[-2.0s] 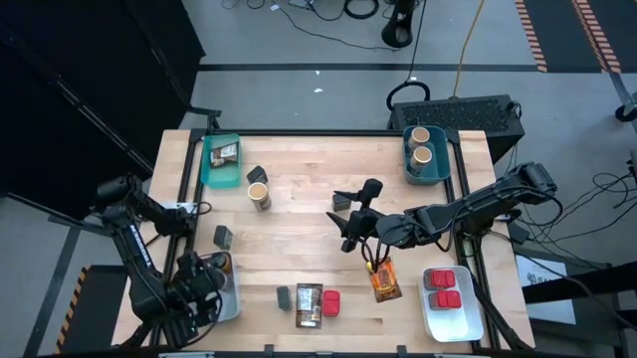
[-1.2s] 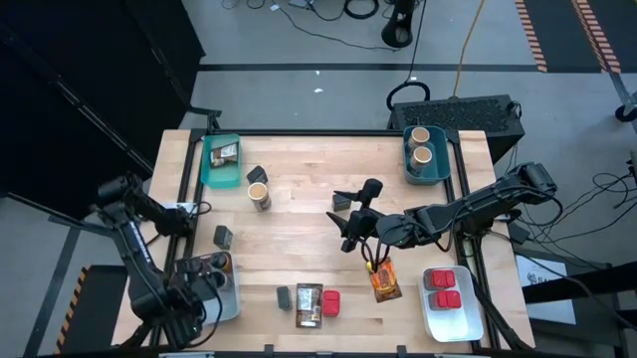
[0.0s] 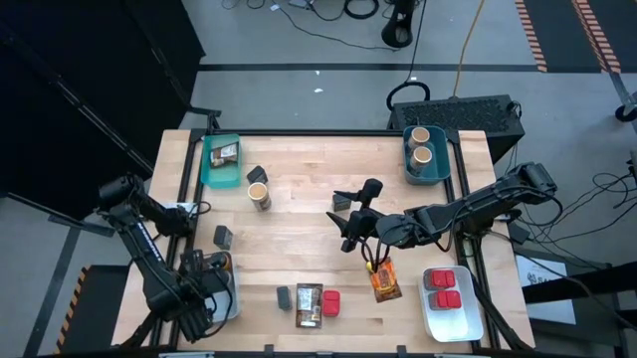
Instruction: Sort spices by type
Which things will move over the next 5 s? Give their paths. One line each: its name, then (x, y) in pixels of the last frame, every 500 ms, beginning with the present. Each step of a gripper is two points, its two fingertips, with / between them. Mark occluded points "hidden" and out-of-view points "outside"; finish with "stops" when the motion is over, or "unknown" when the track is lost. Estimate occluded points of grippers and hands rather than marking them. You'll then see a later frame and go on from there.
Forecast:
robot's left gripper: (207, 283)/(207, 283) (213, 290)/(213, 290) (248, 295)/(248, 295) (244, 302)/(244, 302) (233, 313)/(233, 313) (228, 316)/(228, 316) (260, 281)/(260, 281) (266, 254)/(266, 254) (263, 238)/(263, 238) (247, 222)/(247, 222) (227, 227)/(227, 227)
robot's right gripper: (327, 210)/(335, 192) (327, 210)/(335, 192) (327, 210)/(335, 192) (327, 210)/(335, 192) (327, 210)/(335, 192) (327, 210)/(335, 192) (329, 207)/(337, 189) (347, 200)/(355, 183) (350, 180)/(355, 171) (353, 167)/(354, 166) (357, 170)/(358, 168)

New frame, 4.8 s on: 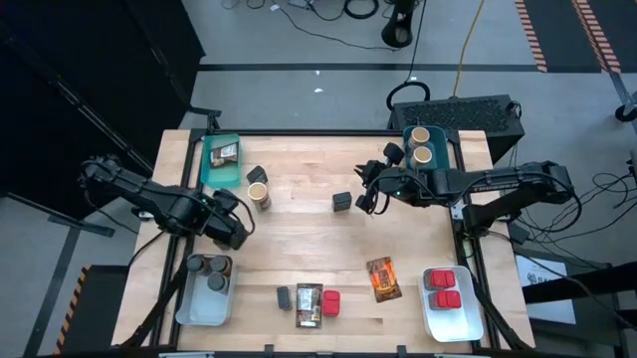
robot's left gripper: (229, 224)/(229, 224) (227, 224)/(228, 225) (243, 201)/(244, 202) (252, 190)/(252, 191) (256, 180)/(259, 192) (253, 184)/(256, 198) (257, 183)/(260, 197) (255, 182)/(258, 199) (253, 183)/(256, 199) (258, 190)/(262, 206) (257, 182)/(260, 197)
robot's right gripper: (355, 168)/(356, 167) (356, 169)/(357, 168) (354, 167)/(355, 166) (363, 171)/(365, 168) (362, 177)/(367, 168) stops

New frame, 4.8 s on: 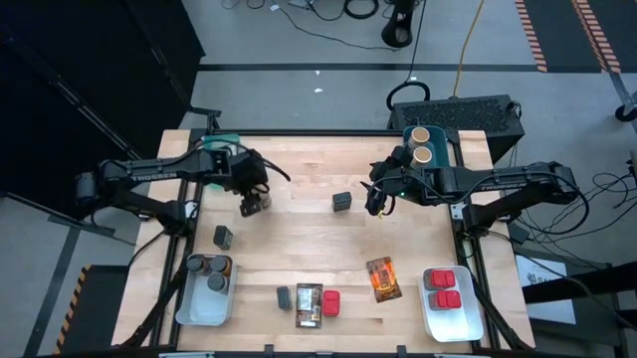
gold-lidded spice jar: (260, 197) (260, 197) (260, 197) (260, 197) (270, 194) (282, 191) (298, 185) (326, 174) (338, 172) (343, 179) (344, 181)
robot's left gripper: (257, 183)/(260, 199) (259, 187)/(260, 202) (258, 181)/(260, 203) (254, 180)/(258, 203) (260, 181)/(264, 203) (260, 184)/(262, 201) (292, 174)/(291, 194) (321, 158)/(324, 179) (331, 159)/(334, 180) (337, 168)/(339, 189) (338, 168)/(340, 190)
robot's right gripper: (361, 181)/(370, 165) (361, 181)/(370, 165) (361, 181)/(370, 165) (361, 181)/(370, 165) (361, 181)/(370, 165) (362, 181)/(370, 166) (350, 189)/(357, 172) (348, 189)/(356, 172) (345, 189)/(353, 168) (347, 184)/(355, 163) (345, 183)/(350, 167)

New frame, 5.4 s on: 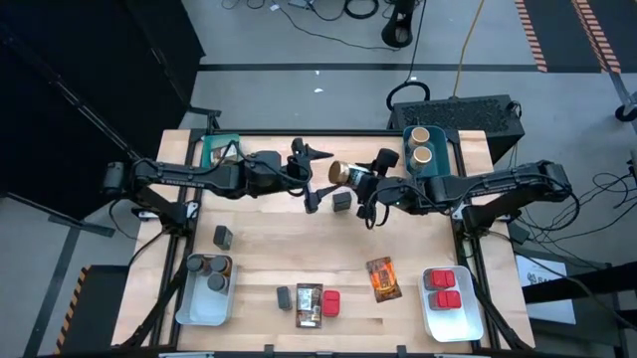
gold-lidded spice jar: (349, 175) (373, 173) (386, 183) (385, 184) (385, 184) (385, 183) (384, 183) (377, 179) (365, 176) (365, 182) (366, 185)
robot's left gripper: (333, 155)/(340, 184) (336, 161)/(340, 192) (352, 171)/(352, 201) (366, 174)/(365, 204) (382, 172)/(383, 203) (387, 174)/(387, 198) (386, 173)/(388, 195) (373, 158)/(378, 180) (366, 164)/(369, 185) (368, 173)/(370, 194) (368, 175)/(370, 196)
robot's right gripper: (349, 181)/(356, 164) (365, 182)/(373, 167) (370, 189)/(378, 173) (369, 188)/(378, 173) (368, 190)/(377, 174) (368, 189)/(377, 173) (367, 190)/(377, 173) (378, 181)/(393, 165) (374, 187)/(389, 169) (360, 199)/(374, 178) (361, 197)/(377, 173)

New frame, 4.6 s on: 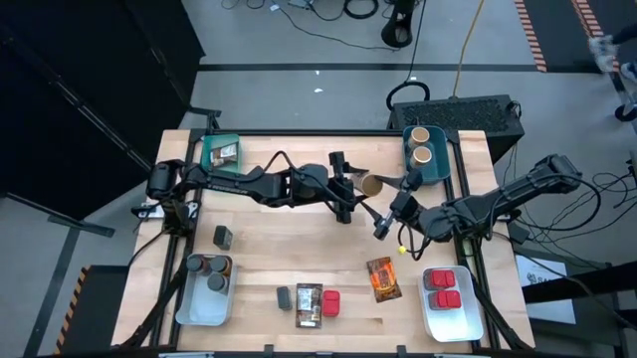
gold-lidded spice jar: (365, 183) (366, 186) (368, 188) (371, 186) (390, 172) (415, 156) (425, 144) (434, 132) (441, 127) (443, 133) hidden
robot's left gripper: (368, 173)/(370, 194) (369, 176)/(372, 198) (371, 180)/(373, 203) (368, 177)/(372, 200) (361, 173)/(366, 195) (359, 179)/(363, 201) (344, 154)/(352, 178) (343, 143)/(352, 167) (342, 140)/(352, 165) (338, 137)/(347, 161) (333, 137)/(342, 162)
robot's right gripper: (360, 199)/(375, 176) (360, 198)/(376, 174) (360, 197)/(373, 177) (363, 194)/(374, 178) (376, 176)/(389, 162) (412, 148)/(427, 142) (434, 146)/(449, 144) (447, 130)/(464, 131) (432, 98)/(450, 97) (435, 118)/(452, 115) (432, 125)/(449, 122)

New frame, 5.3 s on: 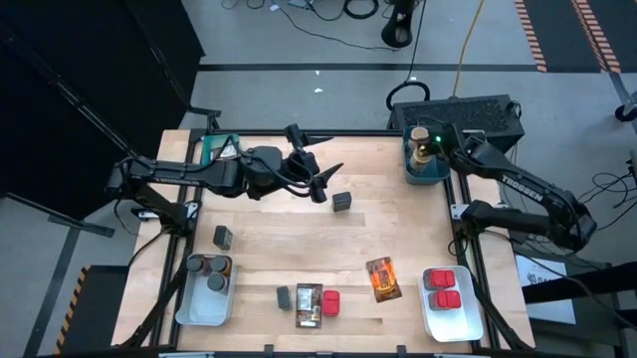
gold-lidded spice jar: hidden (442, 138) (440, 145) hidden hidden hidden (436, 152) hidden (436, 152) stops
robot's left gripper: (332, 138)/(342, 163) (334, 141)/(343, 166) (334, 141)/(343, 166) (335, 142)/(344, 167) (335, 142)/(344, 167) (335, 142)/(344, 167) (334, 154)/(340, 179) (320, 189)/(321, 213) (337, 189)/(338, 210) stops
robot's right gripper: (435, 135)/(452, 134) (436, 130)/(452, 130) (431, 134)/(447, 134) (431, 139)/(447, 139) (430, 141)/(447, 142) (430, 141)/(449, 142) (414, 136)/(433, 132) (382, 167)/(394, 152) (381, 180)/(392, 162) stops

